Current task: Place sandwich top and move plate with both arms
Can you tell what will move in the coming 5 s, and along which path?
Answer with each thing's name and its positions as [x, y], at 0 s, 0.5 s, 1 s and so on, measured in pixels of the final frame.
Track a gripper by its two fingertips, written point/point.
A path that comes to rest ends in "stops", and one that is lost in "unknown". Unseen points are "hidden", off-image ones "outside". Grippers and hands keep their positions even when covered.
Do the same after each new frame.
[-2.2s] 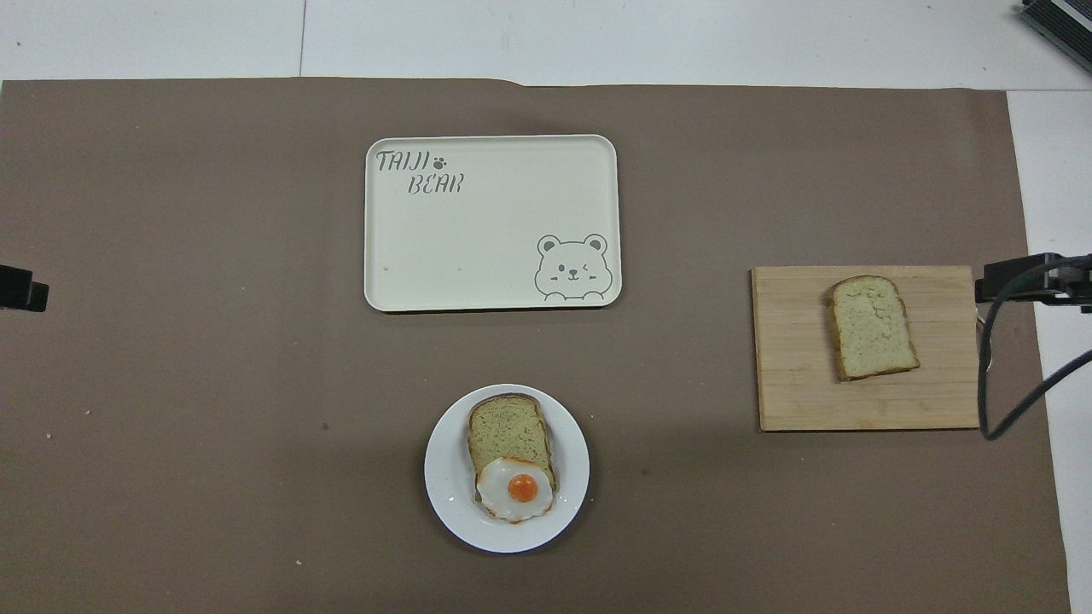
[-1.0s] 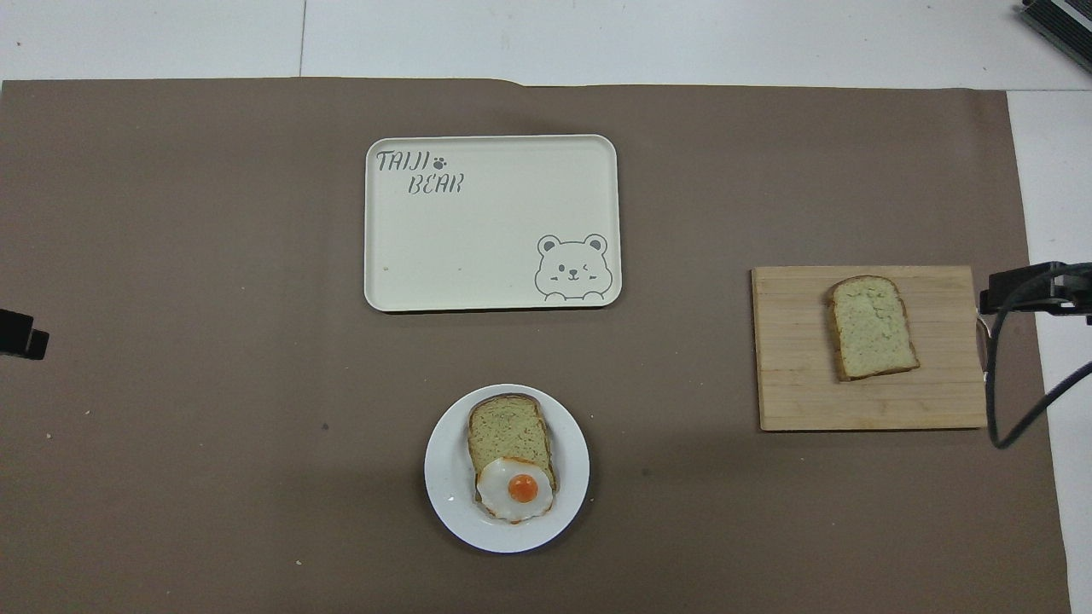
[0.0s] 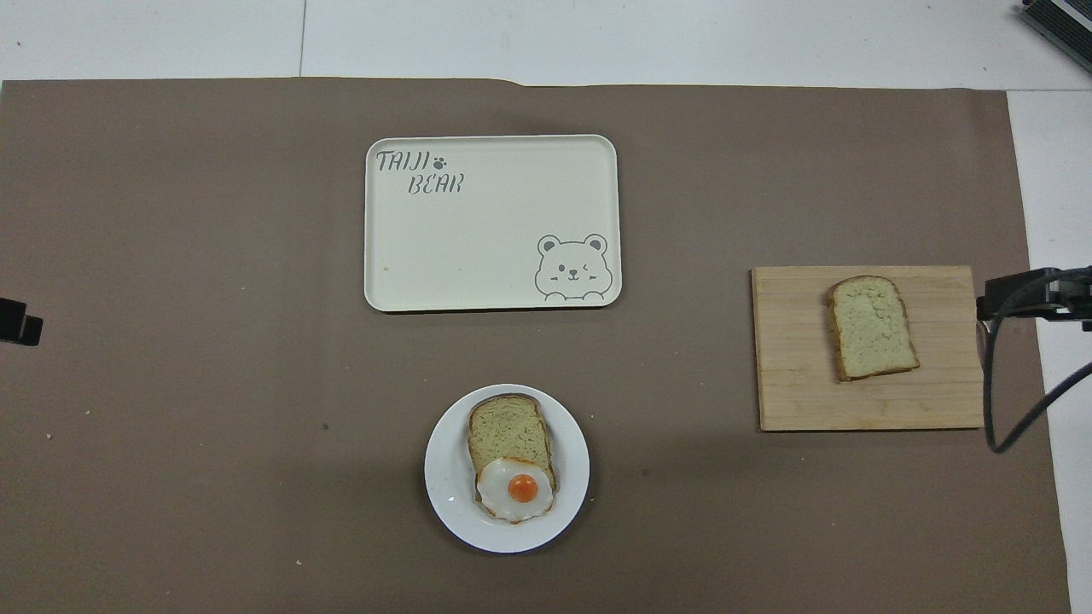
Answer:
left gripper: [43, 331]/[38, 331] [29, 310]/[24, 310] stops
right gripper: [986, 293]/[976, 309] [981, 302]/[973, 316] [981, 302]/[973, 316] [985, 309]/[976, 323] [985, 314]/[977, 328] [986, 319]/[978, 332] [985, 312]/[976, 326] [982, 315]/[974, 328] [979, 318]/[970, 330] stops

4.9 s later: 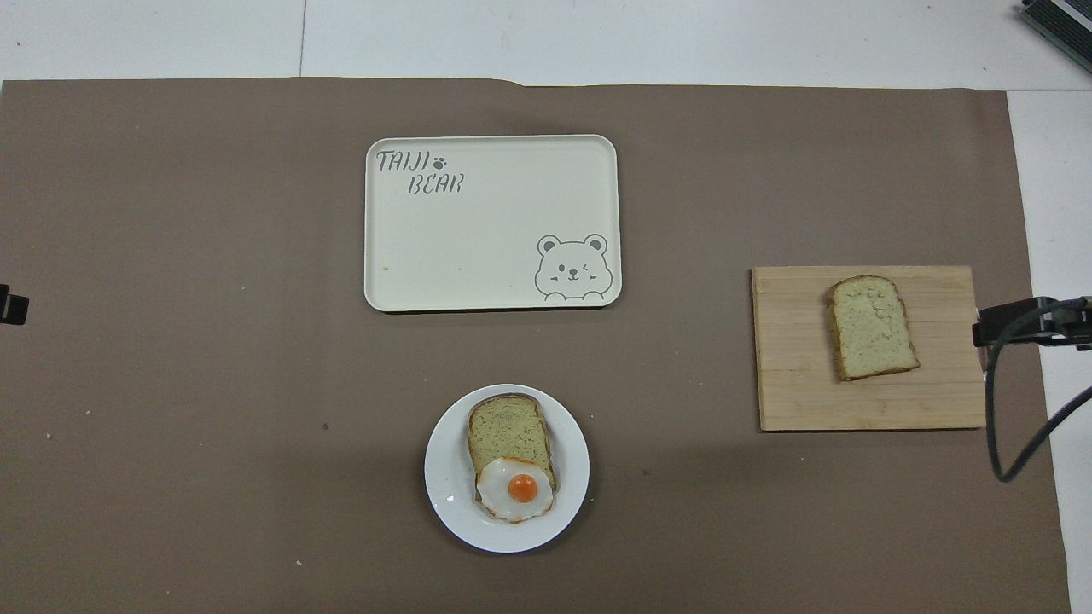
top bread slice: [872, 327] [872, 327] [872, 327] [872, 327] [872, 327] [872, 327] [865, 326] [865, 321] [887, 342] [867, 354] [788, 358]
right gripper: [979, 322]/[973, 334] [983, 329]/[974, 341] [906, 312]/[902, 317] [877, 312]/[885, 317] [869, 317]/[881, 321] [874, 319]/[882, 321] [877, 317]/[881, 319] [886, 311]/[888, 313] [910, 329]/[912, 331] [889, 337]/[891, 339] [807, 341]/[808, 343]

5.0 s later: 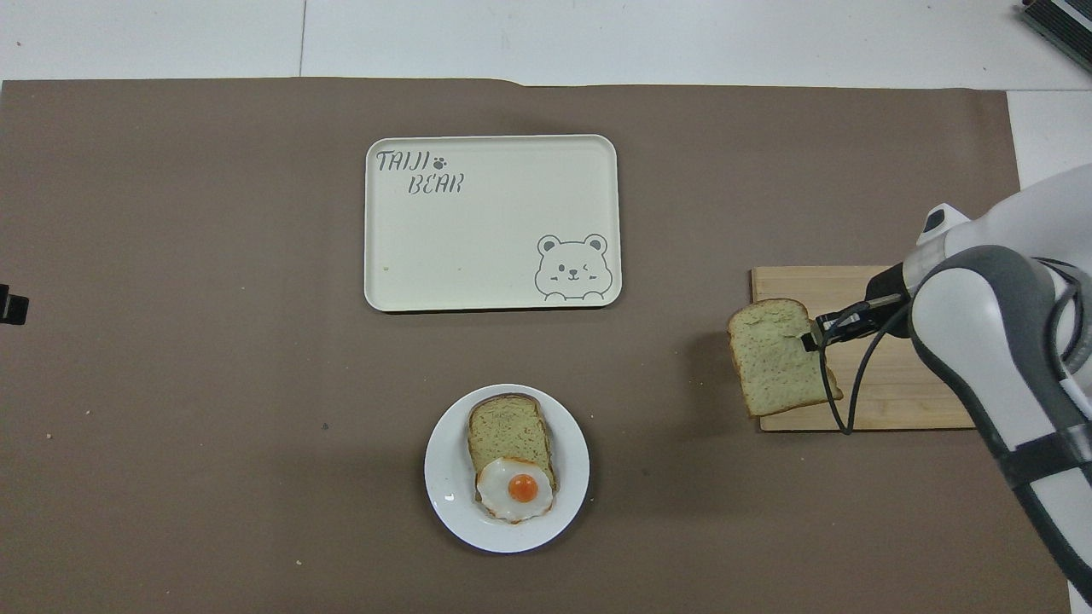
top bread slice: [783, 358] [723, 355] [638, 358] [549, 388] [499, 419] [488, 430] [490, 435] [497, 444] stops
left gripper: [27, 310]/[22, 310] [27, 310]/[22, 310] [28, 310]/[22, 310] [29, 310]/[24, 310] [30, 310]/[25, 310] [33, 310]/[28, 310] [34, 310]/[29, 310] [34, 310]/[29, 310] [34, 312]/[29, 312] [36, 316]/[30, 316] [95, 338]/[89, 338]
right gripper: [802, 341]/[804, 343] [744, 339]/[745, 341] [651, 336]/[653, 338] [552, 369]/[554, 371] [495, 407]/[496, 409] [479, 419]/[480, 421] [481, 422]/[484, 424] [492, 418]/[495, 421] [528, 376]/[529, 382] [599, 331]/[601, 337] [692, 306]/[692, 316]

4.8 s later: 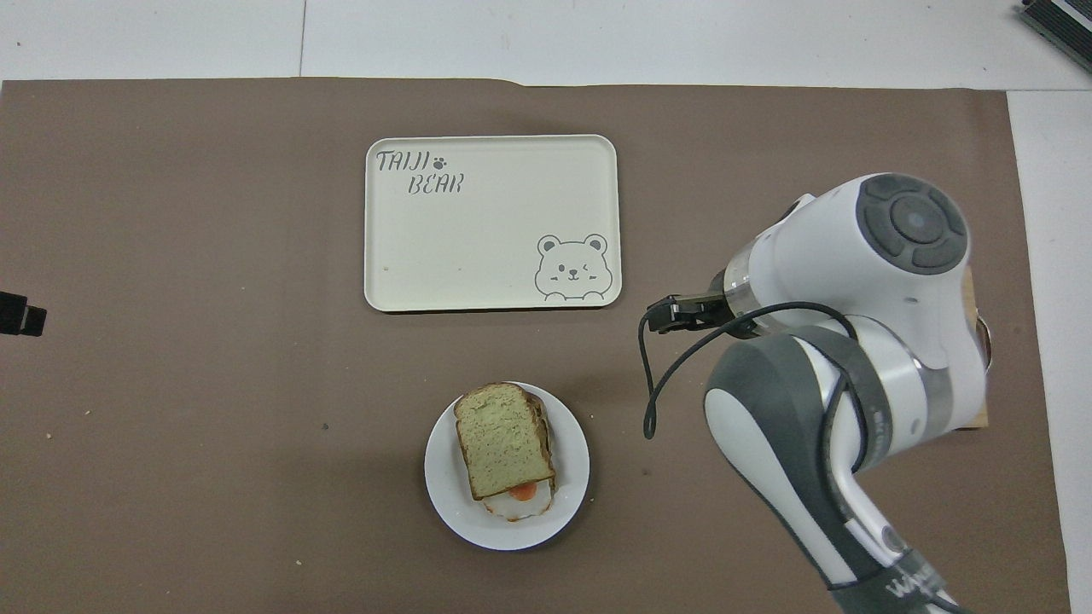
top bread slice: [503, 440] [503, 440] [503, 440] [503, 440] [503, 440] [503, 440] [503, 440] [501, 433] [495, 411] [479, 327] [467, 236]
round white plate: [507, 466] [507, 466] [507, 466] [507, 466] [507, 466] [507, 466] [507, 466] [505, 459] [500, 436] [485, 353] [473, 264]
bottom bread slice: [512, 445] [512, 445] [512, 445] [512, 445] [512, 445] [512, 445] [512, 445] [509, 438] [503, 416] [487, 332] [476, 242]
fried egg: [515, 488] [515, 488] [515, 488] [515, 488] [515, 488] [515, 488] [515, 488] [514, 480] [511, 457] [498, 376] [486, 285]
left gripper: [44, 322]/[39, 322] [182, 365]/[177, 365] [304, 386]/[299, 386] [350, 427]/[347, 427] [382, 432]/[380, 432] [423, 447]/[421, 447] [446, 466]/[444, 466] [448, 466]/[444, 466] [441, 447]/[438, 447] [426, 368]/[423, 369] [416, 279]/[413, 281]
right gripper: [648, 314]/[650, 322] [768, 292]/[765, 305] [855, 297]/[850, 314] [870, 293]/[863, 310] [893, 306]/[885, 322] [969, 313]/[958, 329] [1030, 296]/[1015, 310] [1040, 300]/[1023, 313] [1035, 311]/[1019, 323] [1028, 316]/[1013, 327] [1024, 317]/[1008, 329]

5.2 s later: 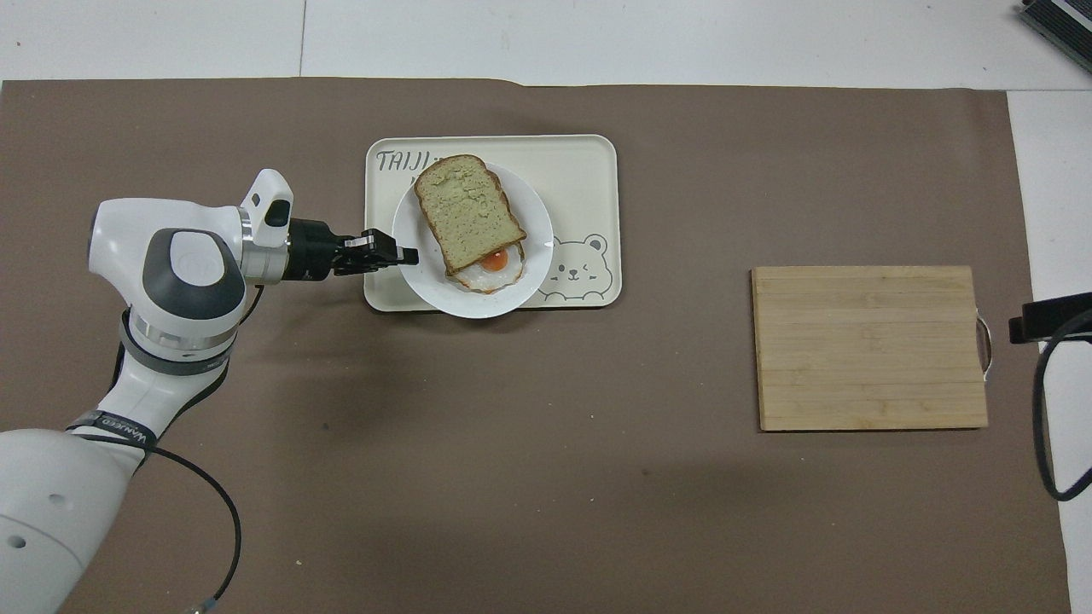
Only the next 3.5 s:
left gripper: [418, 256]/[415, 258] [437, 249]/[434, 251] [422, 236]/[419, 239] [325, 231]/[323, 235] [188, 235]/[184, 239] [43, 272]/[38, 274] [43, 278]/[38, 280] [34, 287]/[29, 288]
right gripper: [1024, 317]/[1008, 329] [1024, 317]/[1008, 329] [1016, 306]/[1000, 321] [1007, 304]/[992, 319] [999, 304]/[985, 319] [990, 294]/[976, 307] [991, 288]/[976, 302] [1002, 290]/[986, 304]

